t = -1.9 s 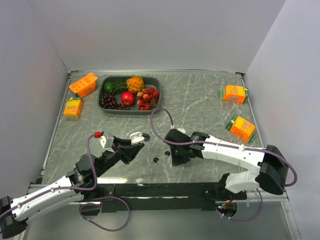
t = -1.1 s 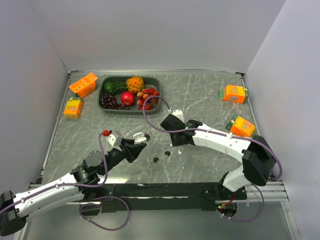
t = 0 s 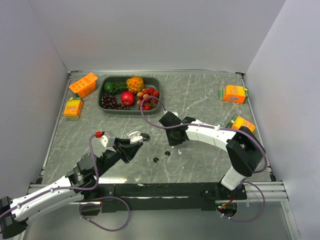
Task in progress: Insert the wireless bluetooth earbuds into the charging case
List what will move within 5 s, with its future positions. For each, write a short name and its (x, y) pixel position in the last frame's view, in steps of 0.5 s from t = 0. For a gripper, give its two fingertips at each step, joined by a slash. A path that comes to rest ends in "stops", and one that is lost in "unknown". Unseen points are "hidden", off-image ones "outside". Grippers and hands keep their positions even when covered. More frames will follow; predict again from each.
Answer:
white earbud: (173, 146) hidden hidden hidden (172, 142) (172, 143) (175, 151) stops
robot's right gripper: (173, 144)/(174, 144) (174, 146)/(174, 146) (174, 147)/(174, 147) (169, 141)/(169, 141) (168, 135)/(175, 133) (168, 141)/(175, 138) (171, 143)/(174, 142) (169, 142)/(177, 141) (172, 149)/(178, 147) (172, 151)/(177, 150) (173, 151)/(176, 150)

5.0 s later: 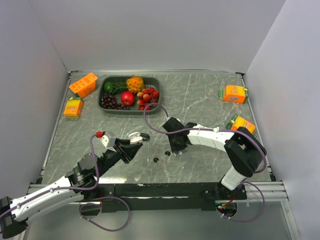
white charging case: (135, 137) (137, 136) (146, 133) (149, 133) (150, 133) (150, 133) (150, 133) (150, 132) (143, 132) (137, 134) (136, 134)
white earbud: (174, 153) hidden hidden hidden hidden hidden hidden hidden (147, 133) (141, 134) (140, 135)
robot's left gripper: (139, 140)/(142, 143) (140, 139)/(143, 142) (149, 135)/(152, 138) (155, 134)/(158, 138) (156, 135)/(158, 139) (155, 135)/(158, 139) (155, 135)/(158, 139) (154, 134)/(157, 138) (147, 132)/(150, 136) (142, 135)/(145, 139) (141, 136)/(144, 139)
robot's right gripper: (174, 151)/(176, 150) (172, 134)/(175, 134) (164, 123)/(166, 123) (156, 124)/(158, 123) (148, 131)/(150, 130) (148, 131)/(149, 129) (147, 132)/(149, 130) (146, 134)/(153, 129) (166, 130)/(175, 127) (176, 158)/(184, 157) (176, 158)/(183, 158)

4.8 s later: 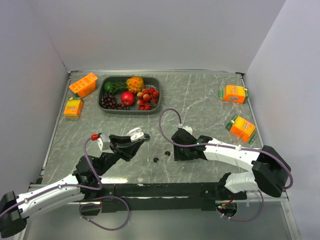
robot's right gripper: (175, 158)/(183, 158) (178, 157)/(184, 157) (175, 152)/(178, 152) (173, 145)/(178, 145) (180, 148)/(180, 148) (175, 146)/(175, 146) (168, 139)/(176, 137) (167, 144)/(174, 141) (170, 143)/(173, 142) (166, 145)/(172, 145) (168, 147)/(175, 146)

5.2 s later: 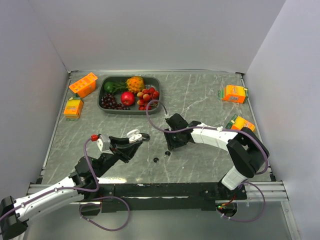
white charging case: (134, 136) (134, 136) (134, 136) (134, 136) (134, 136) (134, 136) (134, 136) (136, 136) (141, 133) (144, 132) (145, 132)
white earbud: (138, 136) (138, 136) (138, 137) (137, 137) (137, 137) (137, 137) (137, 137) (140, 136) (145, 134) stops
white earbud: hidden (171, 148) (171, 148) (172, 148) (173, 149) (173, 149) hidden hidden (159, 127) (156, 128) (152, 129)
robot's left gripper: (139, 137)/(142, 141) (139, 137)/(142, 141) (139, 138)/(142, 141) (138, 137)/(141, 141) (138, 138)/(141, 141) (138, 138)/(141, 141) (138, 138)/(141, 141) (141, 138)/(144, 141) (147, 136)/(150, 139) (149, 134)/(152, 137) (150, 134)/(152, 137)
robot's right gripper: (169, 149)/(175, 146) (165, 146)/(172, 144) (166, 146)/(172, 144) (168, 145)/(171, 144) (169, 146)/(172, 145) (169, 149)/(175, 147) (171, 148)/(173, 147) (175, 124)/(177, 124) (162, 126)/(164, 125) (152, 129)/(154, 128) (150, 129)/(152, 128)

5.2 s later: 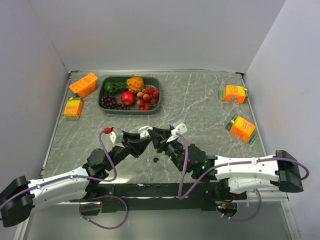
white earbud: (150, 129) hidden hidden hidden (142, 134) stops
robot's right gripper: (149, 129)/(152, 127) (147, 130)/(149, 129) (145, 131)/(149, 129) (144, 132)/(154, 127) (152, 124)/(163, 118) (153, 127)/(163, 121) (150, 129)/(160, 125) (145, 130)/(155, 126) (147, 130)/(154, 127) (147, 129)/(153, 126) (148, 127)/(150, 126)

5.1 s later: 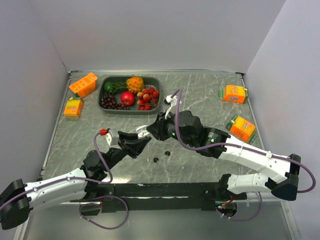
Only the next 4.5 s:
robot's left gripper: (148, 133)/(151, 137) (147, 134)/(150, 137) (148, 137)/(151, 141) (149, 139)/(152, 143) (150, 139)/(153, 143) (150, 139)/(153, 143) (150, 138)/(153, 142) (150, 139)/(153, 142) (150, 138)/(153, 142) (148, 135)/(151, 139)
robot's right gripper: (148, 127)/(150, 126) (150, 123)/(152, 121) (150, 131)/(152, 129) (153, 133)/(155, 130) (150, 135)/(151, 133) (150, 134)/(151, 131) (150, 134)/(151, 132) (149, 136)/(151, 132) (147, 139)/(150, 131) (154, 126)/(161, 118)

